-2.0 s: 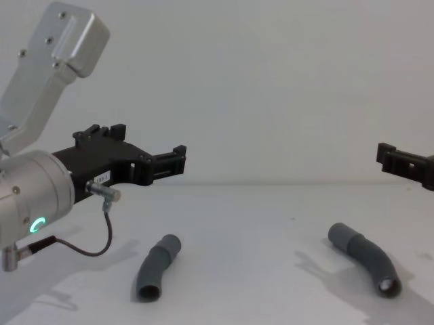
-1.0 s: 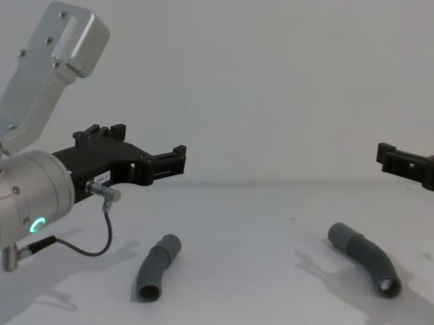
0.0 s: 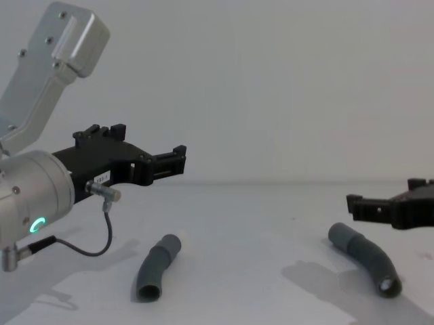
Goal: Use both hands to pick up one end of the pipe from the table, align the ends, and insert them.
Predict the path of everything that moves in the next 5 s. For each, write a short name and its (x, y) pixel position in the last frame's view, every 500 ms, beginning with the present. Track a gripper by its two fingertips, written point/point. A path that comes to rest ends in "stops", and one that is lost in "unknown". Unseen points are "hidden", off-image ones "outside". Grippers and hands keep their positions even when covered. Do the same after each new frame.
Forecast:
gray corrugated hose with socket: (368, 255) (368, 255) (368, 255) (368, 255) (376, 253) (378, 237) (375, 212) (372, 186) (363, 164) (358, 164) (366, 189)
right gripper: (351, 204)/(412, 187) (349, 227)/(408, 209) (351, 246)/(407, 232) (357, 259)/(409, 248) (368, 259)/(397, 251) (371, 244)/(391, 236) (367, 217)/(388, 210) (364, 191)/(385, 183) (357, 172)/(378, 160) (357, 177)/(369, 157) (365, 203)/(369, 179)

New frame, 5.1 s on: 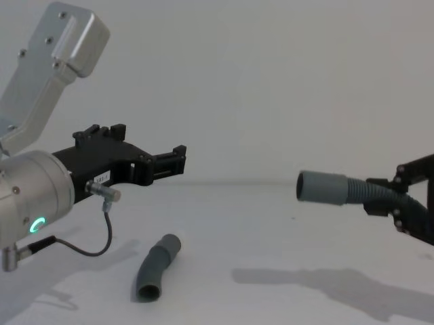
gray corrugated hose with socket: (368, 196) (374, 211) (374, 208) (377, 200) (380, 192) (381, 189) stops
left gripper: (120, 131)/(181, 157) (120, 131)/(181, 157) (120, 131)/(181, 157) (120, 131)/(181, 157) (121, 131)/(183, 155) (124, 141)/(187, 160) (128, 160)/(193, 169) (117, 189)/(182, 197) (115, 211)/(177, 221) (121, 229)/(181, 239) (130, 237)/(188, 247)
right gripper: (367, 209)/(370, 185) (374, 221)/(374, 198) (374, 217)/(373, 195) (377, 211)/(377, 188) (379, 204)/(380, 181) (380, 200)/(381, 177) stops

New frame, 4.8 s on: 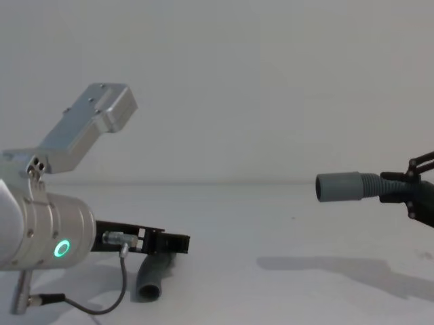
gray corrugated hose with white connector: (158, 263) (158, 263) (158, 263) (158, 263) (167, 244) (183, 211) (201, 182) (217, 166) (234, 167) (241, 178) (238, 190)
left gripper: (125, 235)/(185, 244) (136, 240)/(193, 252) (158, 247)/(188, 254) (165, 248)/(186, 255) (177, 230)/(196, 236) (195, 198)/(214, 205) (214, 169)/(231, 177) (231, 154)/(248, 164) (249, 154)/(266, 164) (258, 166)/(274, 175) (257, 177)/(272, 187)

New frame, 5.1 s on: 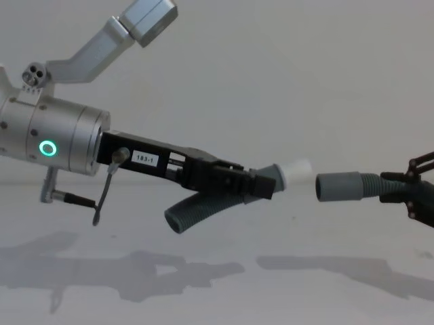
gray corrugated hose with white connector: (237, 192) (231, 198) (234, 201) (237, 204) (243, 204) (249, 204) (254, 207) (259, 212) (261, 216) stops
left gripper: (256, 179)/(271, 189) (248, 185)/(262, 195) (251, 188)/(265, 198) (254, 191)/(269, 201) (259, 191)/(273, 201) (265, 192)/(279, 202) (270, 195)/(284, 205) (275, 199)/(290, 209) (277, 202)/(292, 213) stops

